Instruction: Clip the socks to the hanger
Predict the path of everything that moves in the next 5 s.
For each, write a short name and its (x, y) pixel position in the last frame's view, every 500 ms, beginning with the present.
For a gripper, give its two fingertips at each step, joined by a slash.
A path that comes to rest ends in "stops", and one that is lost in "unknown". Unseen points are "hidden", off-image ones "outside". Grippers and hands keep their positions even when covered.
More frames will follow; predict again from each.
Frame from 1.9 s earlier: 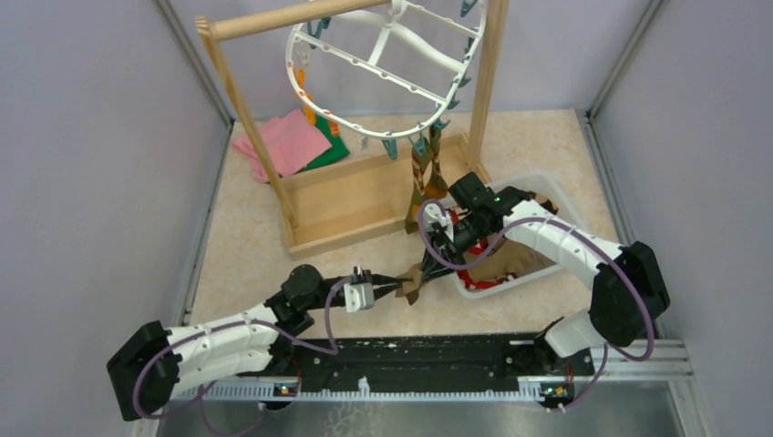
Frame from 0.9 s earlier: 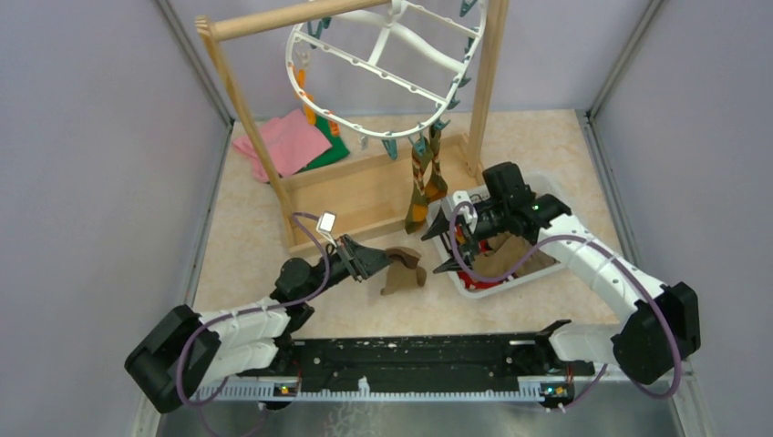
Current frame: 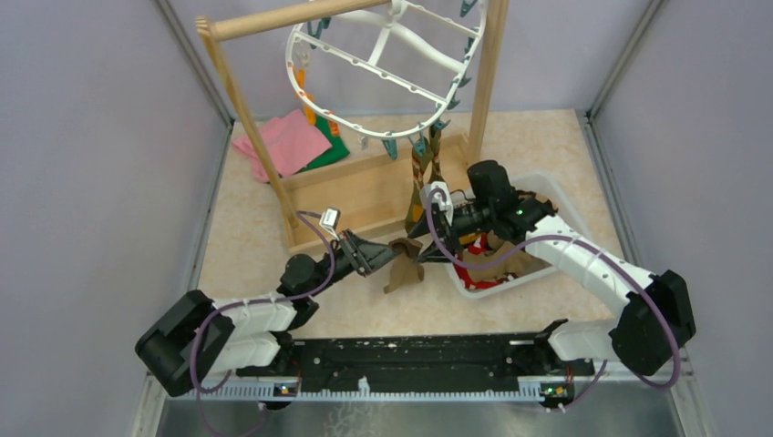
plain brown sock: (405, 266) (406, 262) (412, 265) (418, 273) (421, 272) (422, 271) (423, 270) (423, 270) (423, 270) (423, 270) (421, 259)
robot's left gripper: (402, 248)/(402, 248) (403, 250)/(403, 250) (403, 251)/(404, 251) (382, 236)/(394, 269) (375, 187)/(397, 208) (388, 157)/(404, 170) (387, 144)/(403, 155) (384, 132)/(402, 141) (385, 132)/(400, 139) (384, 131)/(399, 138) (390, 133)/(394, 135)
robot's right gripper: (413, 260)/(408, 238) (417, 244)/(415, 226) (415, 239)/(415, 239) (422, 252)/(422, 251) stops

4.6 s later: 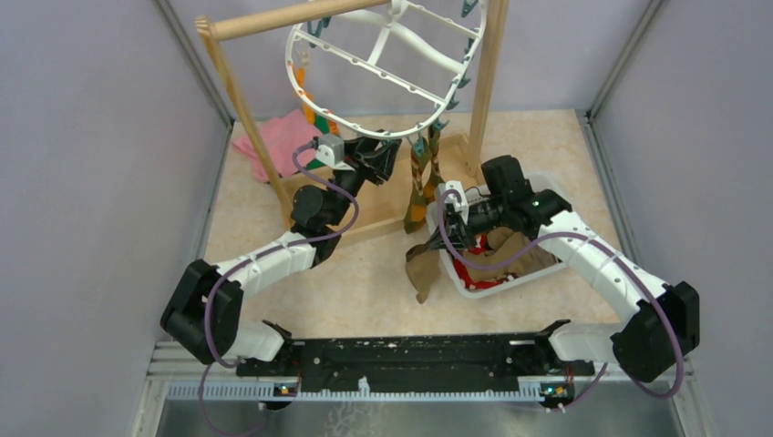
plain brown sock: (423, 270) (420, 255) (417, 239) (402, 215) (401, 209) (395, 208) (396, 205) (401, 201) (405, 201) (408, 202) (410, 206)
robot's right gripper: (425, 247)/(425, 246) (426, 247)/(425, 246) (419, 211)/(419, 210) (397, 181)/(398, 181) (398, 170)/(398, 169) (399, 172)/(399, 171) (406, 162)/(406, 162) stops

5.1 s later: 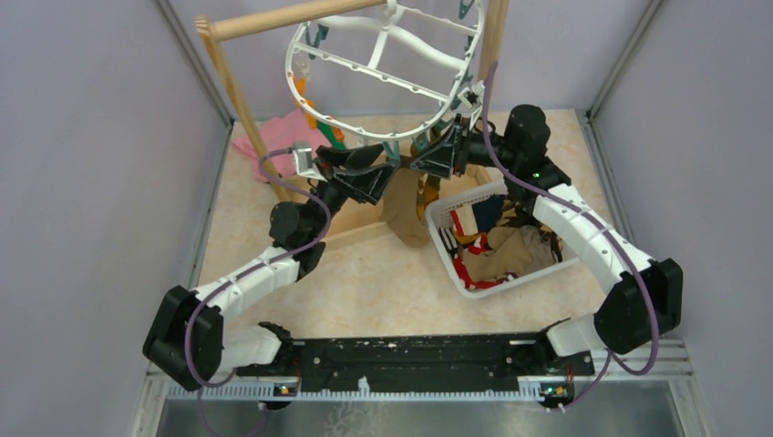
plain brown sock: (507, 258) (507, 258) (507, 258) (506, 260) (500, 260) (493, 258) (482, 241) (473, 230) (467, 231) (458, 236) (450, 245)
robot's left gripper: (383, 145)/(398, 160) (372, 197)/(388, 218) (367, 233)/(387, 252) (369, 239)/(388, 257) (368, 238)/(387, 259) (376, 240)/(390, 262) (404, 247)/(407, 262) (410, 254)/(410, 259) (409, 252)/(408, 257) (421, 261)/(421, 265) (430, 250)/(431, 250)
robot's right gripper: (410, 164)/(413, 158) (434, 214)/(439, 183) (459, 249)/(467, 213) (476, 254)/(480, 224) (478, 262)/(480, 242) (478, 247)/(478, 247) (480, 222)/(480, 222) (475, 208)/(475, 207) (471, 212)/(470, 211) (460, 216)/(459, 215) (447, 235)/(447, 234)

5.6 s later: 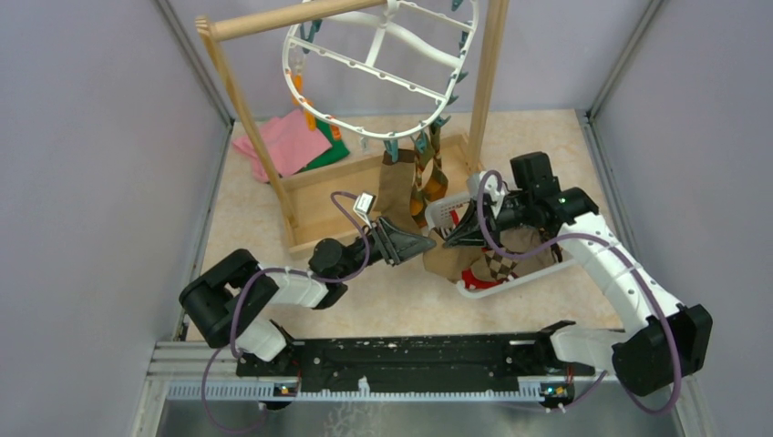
robot's left gripper: (435, 240)/(435, 241) (430, 239)/(430, 239) (444, 241)/(444, 241) (440, 231)/(440, 231) (435, 223)/(439, 226) (395, 231)/(419, 266) (409, 251)/(418, 276) (429, 265)/(430, 272) (438, 260)/(438, 265) (439, 264)/(439, 264) (413, 253)/(413, 253)
robot's right gripper: (442, 244)/(442, 243) (443, 246)/(442, 245) (442, 266)/(433, 242) (433, 261)/(427, 238) (429, 245)/(429, 245) (440, 250)/(439, 249) (447, 272)/(446, 272) (447, 278)/(446, 277) (446, 278)/(445, 277) (446, 277)/(445, 277) (443, 274)/(437, 262)

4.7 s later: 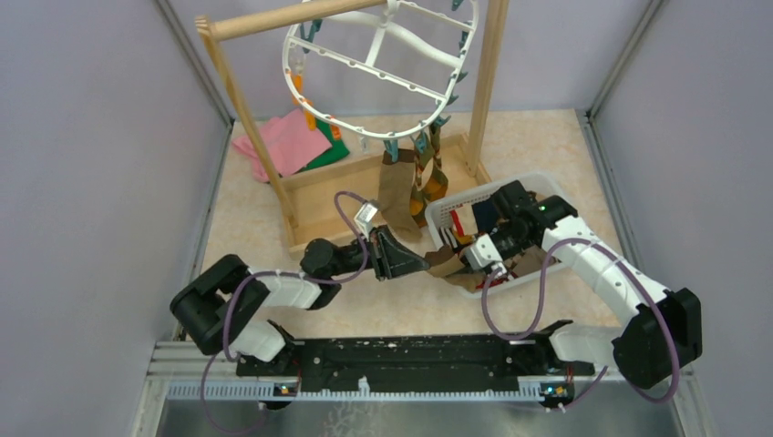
plain brown sock: (452, 266) (442, 270) (434, 269) (432, 269) (431, 270) (439, 274) stops
robot's left gripper: (430, 263)/(430, 263) (417, 256)/(417, 256) (419, 255)/(419, 255) (413, 250)/(413, 250) (408, 247)/(417, 263) (418, 254)/(427, 286) (433, 266)/(436, 276) (430, 267)/(430, 267) (423, 260)/(423, 260) (410, 253)/(419, 274) (370, 196)/(391, 215)
robot's right gripper: (445, 276)/(444, 275) (441, 276)/(433, 256) (434, 265)/(428, 250) (428, 251)/(425, 243) (428, 248)/(428, 247) (439, 264)/(438, 263) (440, 266)/(439, 265) (439, 265)/(436, 258) (432, 258)/(432, 256) stops

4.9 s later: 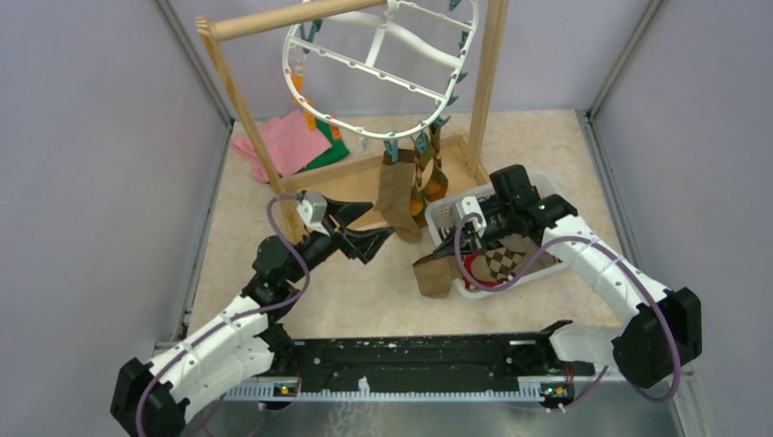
robot's left gripper: (373, 204)/(392, 227) (342, 162)/(366, 177) (343, 153)/(365, 175) (351, 142)/(370, 165) (362, 147)/(380, 169) (360, 162)/(380, 189) (357, 146)/(377, 169) (355, 132)/(376, 153) (355, 125)/(375, 143) (360, 127)/(377, 142) (364, 128)/(377, 141)

